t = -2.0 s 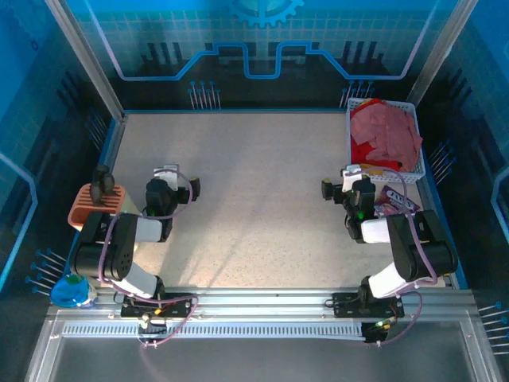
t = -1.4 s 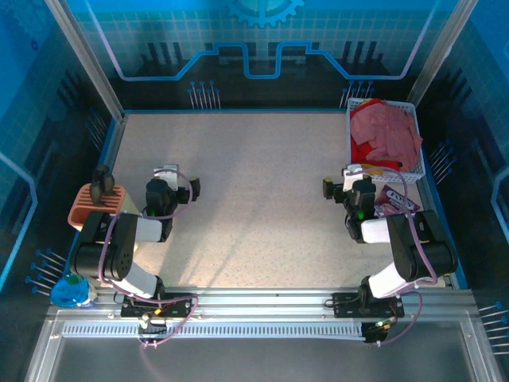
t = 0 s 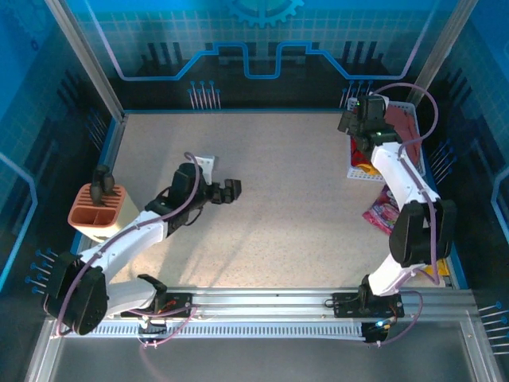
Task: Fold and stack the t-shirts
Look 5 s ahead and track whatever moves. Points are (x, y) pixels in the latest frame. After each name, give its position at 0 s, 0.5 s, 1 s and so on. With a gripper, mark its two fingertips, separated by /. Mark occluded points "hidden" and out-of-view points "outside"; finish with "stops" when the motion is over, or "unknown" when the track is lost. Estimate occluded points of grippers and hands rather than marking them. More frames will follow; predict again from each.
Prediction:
pink t-shirt: (387, 134) (387, 134) (387, 135) (387, 135) (390, 132) (313, 151) (254, 201) (272, 199) (278, 205) stops
robot's left gripper: (212, 179)/(237, 182) (217, 207)/(240, 209) (217, 209)/(238, 209) (219, 211)/(240, 212) (215, 209)/(237, 210) (203, 200)/(225, 197) (198, 197)/(220, 192) (206, 203)/(226, 197) (236, 216)/(257, 221) (286, 204)/(304, 214) (290, 199)/(290, 200)
robot's right gripper: (350, 120)/(379, 129) (361, 124)/(384, 134) (369, 126)/(383, 134) (374, 128)/(374, 128) (376, 111)/(376, 111) (316, 110)/(317, 109) (282, 182)/(282, 181) (272, 163)/(278, 159) (284, 178)/(312, 170) (326, 202)/(353, 208) (318, 225)/(338, 232)

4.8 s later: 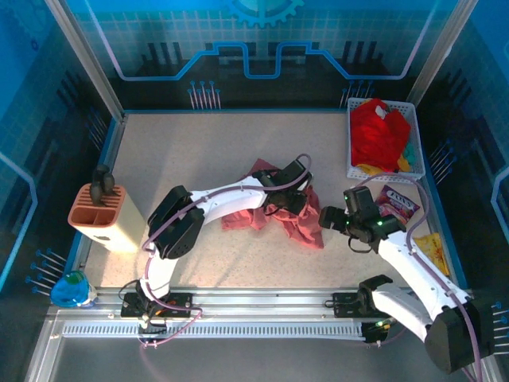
pink t-shirt: (278, 205) (277, 199) (277, 194) (292, 166) (273, 178) (266, 191) (264, 193) (263, 193) (267, 189) (269, 188) (256, 204)
robot's left gripper: (295, 203)/(298, 205) (284, 189)/(284, 189) (260, 185)/(261, 185) (239, 195)/(239, 195) (282, 206)/(295, 207) (226, 193)/(246, 189) (208, 201)/(218, 194) (210, 202)/(221, 196) (209, 187)/(211, 187) (202, 180)/(202, 179) (186, 204)/(196, 200)
robot's right gripper: (325, 217)/(349, 224) (313, 223)/(322, 226) (322, 180)/(323, 180) (325, 85)/(325, 85) (247, 89)/(251, 88) (255, 154)/(278, 147) (275, 235)/(299, 222) (278, 243)/(296, 232) (299, 211)/(301, 210) (311, 196)/(312, 195) (286, 247)/(300, 238)

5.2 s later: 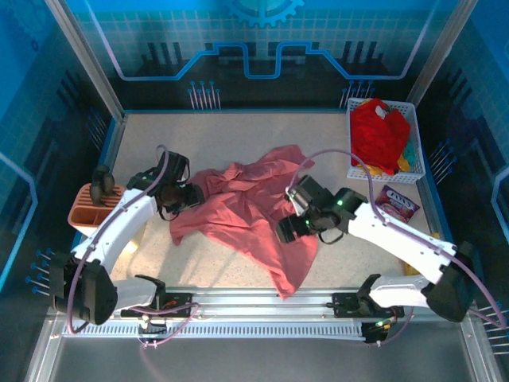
pink t-shirt: (251, 211) (253, 211) (254, 211) (258, 214) (260, 197) (262, 181) (263, 177) stops
robot's left gripper: (187, 206)/(200, 201) (234, 180)/(249, 181) (261, 163)/(277, 166) (268, 176)/(277, 179) (246, 153)/(246, 153) (205, 125)/(220, 123) (197, 177)/(213, 173) (198, 227)/(211, 224) (216, 227)/(218, 226) (237, 218)/(252, 219) (190, 234)/(202, 230)
robot's right gripper: (283, 233)/(307, 223) (290, 211)/(315, 207) (305, 211)/(308, 212) (315, 213)/(316, 214) (317, 179)/(317, 179) (311, 130)/(334, 135) (305, 177)/(332, 178) (319, 223)/(342, 225) (331, 227)/(332, 227) (341, 216)/(342, 216) (327, 214)/(346, 218)

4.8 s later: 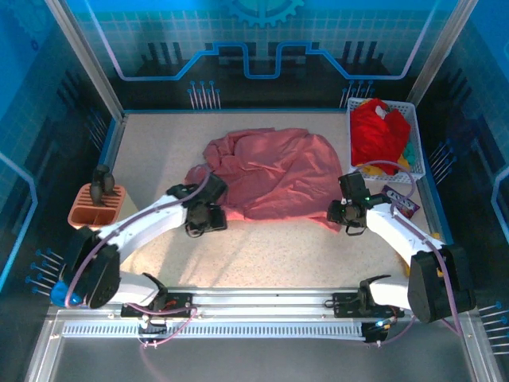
pink t-shirt: (266, 177) (265, 177) (265, 178) (265, 178) (265, 178) (264, 179) (266, 183) (263, 188) (261, 193) (258, 197) (258, 197)
robot's left gripper: (207, 228)/(221, 226) (185, 231)/(196, 226) (188, 233)/(191, 232) (190, 234)/(190, 234) (186, 222)/(187, 221) (183, 215)/(184, 215) (174, 213)/(174, 213) (164, 224)/(167, 223) (165, 224)/(181, 218) (215, 155)/(234, 153) (238, 130)/(251, 130)
robot's right gripper: (333, 215)/(345, 217) (323, 214)/(348, 219) (327, 218)/(352, 223) (335, 223)/(354, 228) (335, 229)/(346, 232) (334, 228)/(336, 229) (350, 218)/(350, 218) (362, 221)/(362, 222) (351, 213)/(371, 222) (320, 203)/(343, 207) (316, 204)/(340, 206)

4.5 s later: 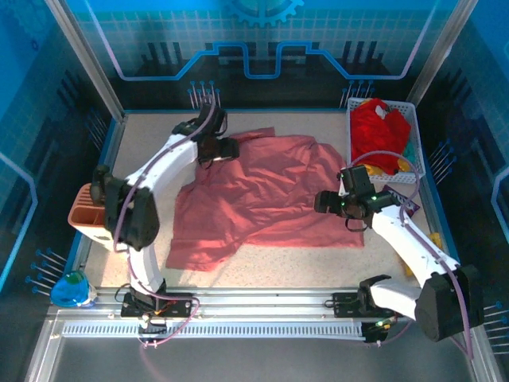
pink t-shirt: (258, 197) (258, 197) (258, 197) (258, 197) (258, 197) (258, 197) (258, 197) (259, 200) (263, 210) stops
robot's left gripper: (215, 156)/(233, 154) (238, 129)/(251, 129) (238, 141)/(243, 141) (231, 149)/(232, 149) (223, 161)/(235, 161) (229, 128)/(244, 128) (237, 143)/(240, 143) (228, 152)/(229, 152) (231, 210)/(238, 210) (222, 190)/(237, 188) (249, 194)/(262, 195)
robot's right gripper: (320, 203)/(344, 207) (316, 204)/(340, 206) (315, 205)/(338, 207) (317, 201)/(340, 204) (314, 165)/(337, 169) (312, 175)/(335, 179) (311, 180)/(334, 183) (312, 171)/(335, 174) (299, 154)/(320, 156) (299, 156)/(307, 156) (314, 167)/(315, 167)

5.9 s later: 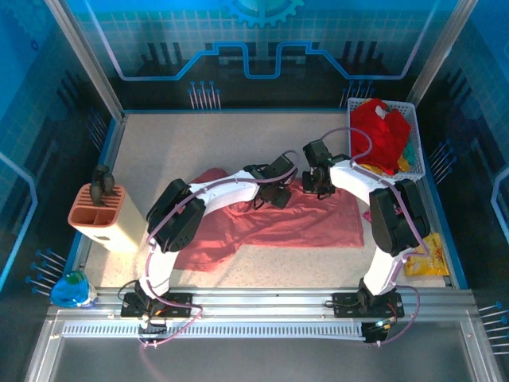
pink t-shirt: (260, 216) (260, 216) (260, 216) (260, 215) (260, 215) (260, 215) (260, 215) (260, 215) (260, 215) (260, 200) (259, 185)
robot's left gripper: (271, 193)/(282, 200) (271, 202)/(271, 202) (259, 202)/(259, 202) (222, 189)/(223, 189) (194, 191)/(195, 191) (174, 195)/(175, 195) (166, 206)/(166, 206) (164, 206)/(165, 206) (167, 206)/(167, 206) (183, 128)/(183, 127) (177, 87)/(177, 87)
robot's right gripper: (312, 189)/(315, 189) (313, 188)/(317, 188) (312, 186)/(316, 187) (310, 205)/(327, 207) (318, 172)/(329, 173) (325, 176)/(339, 179) (315, 166)/(334, 170) (312, 164)/(326, 166) (316, 167)/(316, 167) (330, 124)/(330, 124) (333, 112)/(333, 112)

